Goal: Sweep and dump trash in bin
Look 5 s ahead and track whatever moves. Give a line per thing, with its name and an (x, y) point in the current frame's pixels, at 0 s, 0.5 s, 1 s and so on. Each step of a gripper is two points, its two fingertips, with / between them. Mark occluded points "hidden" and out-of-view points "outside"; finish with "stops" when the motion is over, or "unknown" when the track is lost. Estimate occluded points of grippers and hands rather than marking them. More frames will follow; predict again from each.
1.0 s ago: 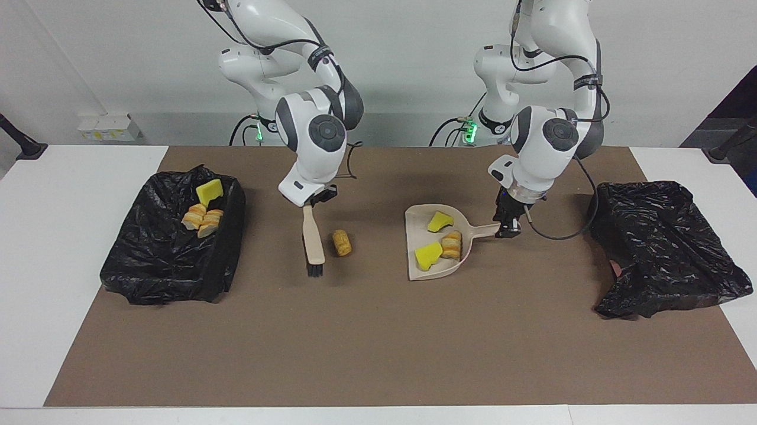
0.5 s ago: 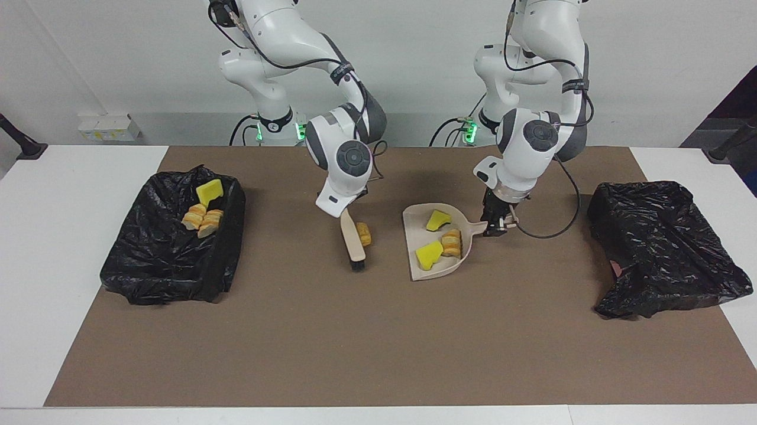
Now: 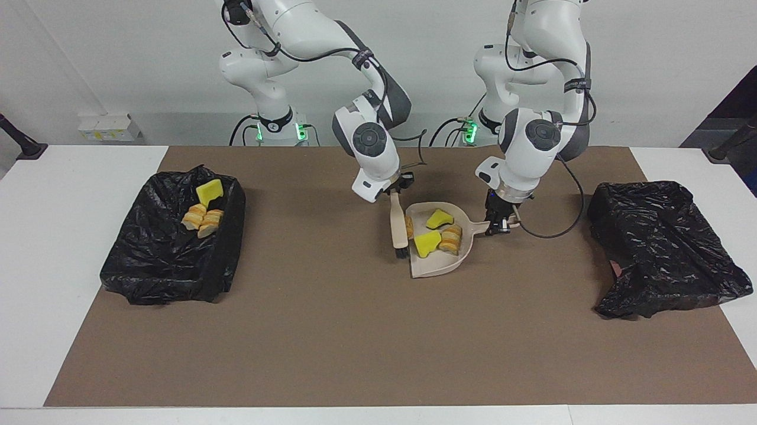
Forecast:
beige hand brush: (397, 222) (402, 204) (392, 188) (378, 174) (385, 169) stops
beige dustpan: (442, 238) (434, 234) (436, 233) (469, 234) (537, 227) (609, 216) (675, 208) (703, 224) (718, 214) (713, 205) (662, 224)
small brown bread roll: (408, 228) (413, 221) (420, 220) (450, 220) (515, 212) (585, 201) (647, 194) (669, 213) (649, 226) (630, 233) (630, 233)
small yellow sponge piece: (440, 218) (433, 217) (437, 217) (470, 216) (535, 208) (602, 197) (665, 188) (689, 203) (670, 214) (652, 220) (652, 220)
large yellow sponge piece: (427, 243) (422, 244) (427, 247) (462, 249) (535, 243) (610, 232) (679, 222) (702, 240) (683, 255) (665, 263) (665, 263)
striped croissant: (450, 240) (442, 236) (445, 236) (481, 237) (551, 228) (622, 216) (689, 205) (713, 218) (687, 234) (664, 244) (664, 244)
robot's left gripper: (486, 226)/(489, 235) (475, 222)/(477, 231) (475, 222)/(476, 231) (518, 222)/(521, 232) (590, 210)/(595, 221) (664, 198)/(671, 208) (732, 175)/(741, 185) outside (756, 174)/outside outside (699, 172)/(713, 180)
robot's right gripper: (388, 194)/(397, 192) (412, 180)/(420, 180) (390, 149)/(399, 149) (375, 145)/(383, 145) (380, 144)/(388, 144) (379, 150)/(387, 150) (380, 155)/(388, 155) (374, 155)/(397, 155) (357, 166)/(387, 166) (300, 181)/(334, 186) (232, 162)/(270, 166)

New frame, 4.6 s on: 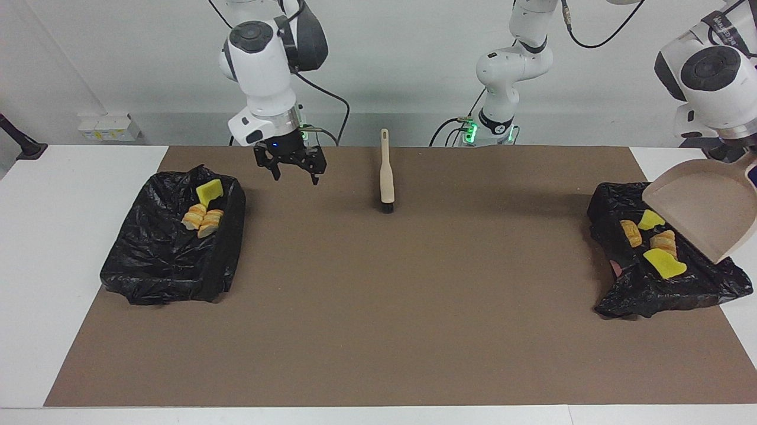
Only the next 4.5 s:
beige dustpan: (705, 207) (649, 229) (594, 251) (514, 262) (446, 270) (411, 282) (405, 280) stops
robot's left gripper: outside (687, 177)/(700, 184) (618, 197)/(633, 202) (519, 206)/(532, 209) (437, 222)/(449, 223) (399, 239)/(410, 240) (401, 240)/(431, 239) (466, 242)/(502, 240) (549, 219)/(587, 219) (571, 176)/(611, 178)
robot's right gripper: (283, 179)/(318, 184) (222, 158)/(260, 162) (163, 137)/(202, 141) (156, 141)/(196, 144) (167, 142)/(207, 144) (163, 142)/(203, 145) (162, 143)/(202, 146) (165, 143)/(206, 146) stops

